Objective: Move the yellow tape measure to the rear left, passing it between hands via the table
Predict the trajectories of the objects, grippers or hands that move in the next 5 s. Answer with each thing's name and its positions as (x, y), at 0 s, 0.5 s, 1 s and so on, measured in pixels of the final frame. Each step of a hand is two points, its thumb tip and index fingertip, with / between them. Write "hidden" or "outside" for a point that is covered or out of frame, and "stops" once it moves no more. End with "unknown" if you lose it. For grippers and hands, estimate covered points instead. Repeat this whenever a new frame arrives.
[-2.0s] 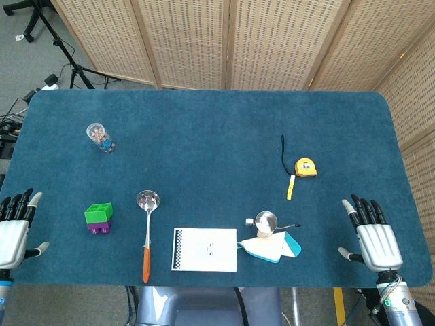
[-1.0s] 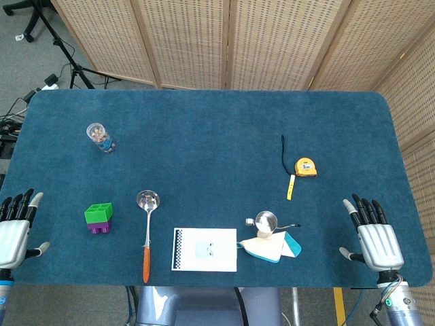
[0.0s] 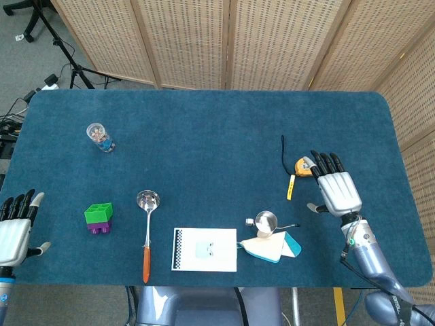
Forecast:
yellow tape measure: (304, 168) (304, 168) (304, 168) (304, 168) (304, 174) (305, 173) (304, 169) (288, 162) (254, 156) (214, 159) (187, 165)
left robot hand: (49, 243)/(43, 194) (48, 243)/(41, 194) (49, 245)/(45, 195) (49, 245)/(45, 196) (49, 244)/(43, 194) (48, 243)/(43, 194) (49, 244)/(43, 194) (51, 244)/(46, 194) (54, 245)/(50, 195) (56, 246)/(52, 195) (54, 245)/(48, 194)
right robot hand: (308, 204)/(304, 158) (305, 190)/(301, 147) (308, 183)/(306, 147) (305, 185)/(305, 153) (304, 184)/(307, 160) (306, 184)/(309, 160) (305, 180)/(307, 155) (289, 173)/(289, 146) (256, 167)/(254, 139) (217, 169)/(212, 142) (191, 175)/(184, 148)

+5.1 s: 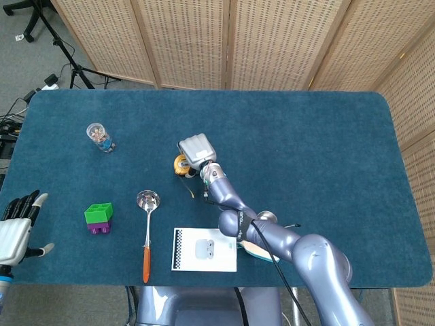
yellow tape measure: (182, 166) (177, 173) (181, 171) (181, 171) (181, 171) (181, 171) (181, 171) (181, 171) (181, 171) (180, 171) (174, 171)
left robot hand: (53, 244)/(47, 194) (52, 244)/(46, 194) (54, 245)/(49, 195) (60, 247)/(57, 197) (67, 249)/(66, 200) (82, 228)/(81, 178) (112, 196)/(115, 147) (151, 187)/(157, 142) (175, 187)/(183, 145) (183, 188)/(190, 154) (178, 181)/(181, 149)
right robot hand: (187, 176)/(179, 149) (182, 179)/(169, 144) (192, 177)/(177, 137) (244, 183)/(233, 139) (330, 217)/(336, 172) (346, 220)/(358, 175) (350, 219)/(365, 175) (354, 217)/(372, 173) (359, 216)/(380, 171) (363, 214)/(386, 170) (364, 213)/(387, 169)

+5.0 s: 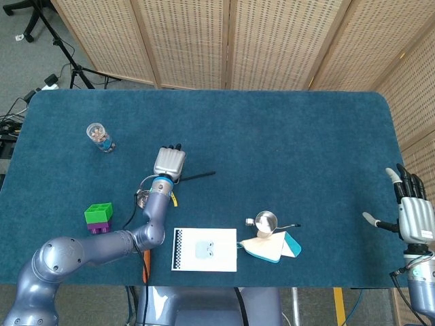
yellow tape measure: (174, 171) (172, 170) (170, 165) (156, 148) (134, 132) (116, 119) (110, 111) (101, 108) (100, 110) (105, 114) (101, 111)
left robot hand: (178, 181)/(181, 149) (177, 182)/(182, 154) (175, 177)/(179, 149) (163, 160)/(167, 131) (142, 143)/(147, 115) (125, 130)/(129, 101) (119, 122)/(124, 93) (110, 119)/(114, 89) (106, 120)/(108, 86) (108, 119)/(107, 79) (106, 119)/(107, 81)

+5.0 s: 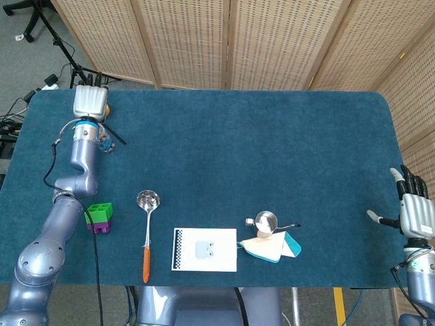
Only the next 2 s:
left robot hand: (106, 119)/(107, 81) (117, 128)/(116, 87) (116, 156)/(116, 107) (76, 210)/(71, 160) (54, 236)/(46, 187)
right robot hand: (368, 211)/(391, 169) (365, 212)/(388, 169) (361, 215)/(383, 170) (358, 219)/(377, 173) (351, 226)/(365, 180)

